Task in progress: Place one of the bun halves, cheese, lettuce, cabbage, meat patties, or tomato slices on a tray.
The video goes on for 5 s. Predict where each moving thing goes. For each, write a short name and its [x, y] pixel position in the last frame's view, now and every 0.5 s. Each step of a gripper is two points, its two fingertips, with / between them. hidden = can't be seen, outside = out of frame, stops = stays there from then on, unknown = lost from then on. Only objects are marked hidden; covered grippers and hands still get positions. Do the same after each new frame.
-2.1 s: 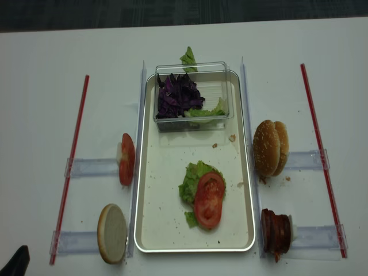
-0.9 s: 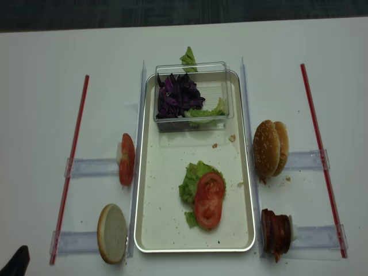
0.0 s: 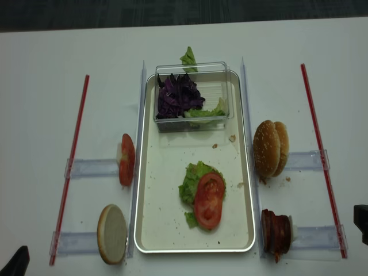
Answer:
robot's right gripper: outside outside outside [366, 221]/outside [345, 224]/outside [292, 228]/[336, 229] [251, 213]/[293, 213] [232, 222]/[274, 221] [229, 223]/[271, 224] [230, 230]/[270, 229] [237, 232]/[271, 230]

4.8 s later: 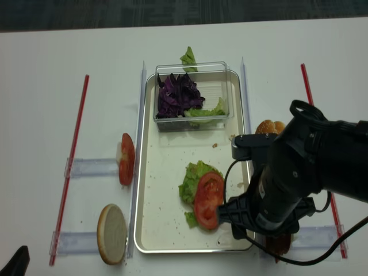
round meat slice: [266, 230] [266, 230] [266, 230] [267, 230] [268, 230] [269, 230] [267, 221] [263, 208] [262, 199] [258, 196] [250, 193]
robot's right gripper: [233, 232]/[270, 230] [244, 232]/[272, 230] [251, 231]/[271, 229] [259, 228]/[272, 227] [264, 228]/[272, 228] [264, 228]/[272, 227] [262, 222]/[269, 221] [260, 205]/[267, 204] [260, 195]/[267, 194] [257, 193]/[264, 192] [251, 191]/[258, 190]

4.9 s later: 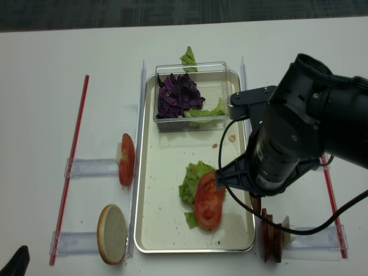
round meat slice: [255, 194] [233, 191] [220, 196] [209, 199] [202, 195] [203, 192] [200, 183] [199, 186] [198, 187] [199, 186] [201, 188]
robot's right gripper: [253, 191]/[260, 190] [228, 188]/[235, 187] [206, 184]/[213, 184] [197, 196]/[204, 196] [186, 188]/[192, 188] [191, 186]/[197, 187] [186, 183]/[191, 184] [188, 182]/[193, 183] [188, 183]/[193, 184] [188, 182]/[194, 183] [182, 180]/[201, 185]

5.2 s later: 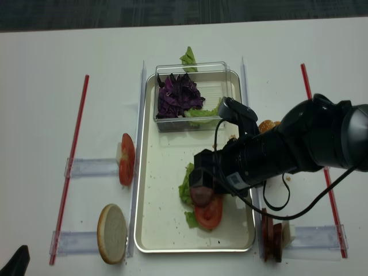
robot's right gripper: [179, 180]/[205, 186] [179, 181]/[206, 187] [179, 183]/[207, 188] [179, 180]/[207, 186] [175, 172]/[204, 177] [169, 152]/[198, 156] [164, 136]/[194, 138] [161, 121]/[193, 121] [216, 97]/[246, 100] [292, 82]/[324, 85] [341, 84]/outside

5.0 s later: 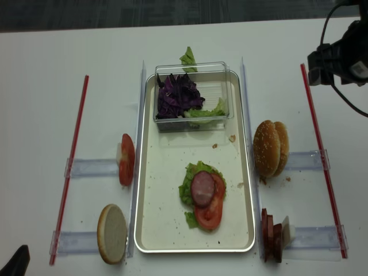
robot's right gripper: [337, 84]/outside [359, 80]/outside [366, 78]/outside outside outside outside outside outside stops

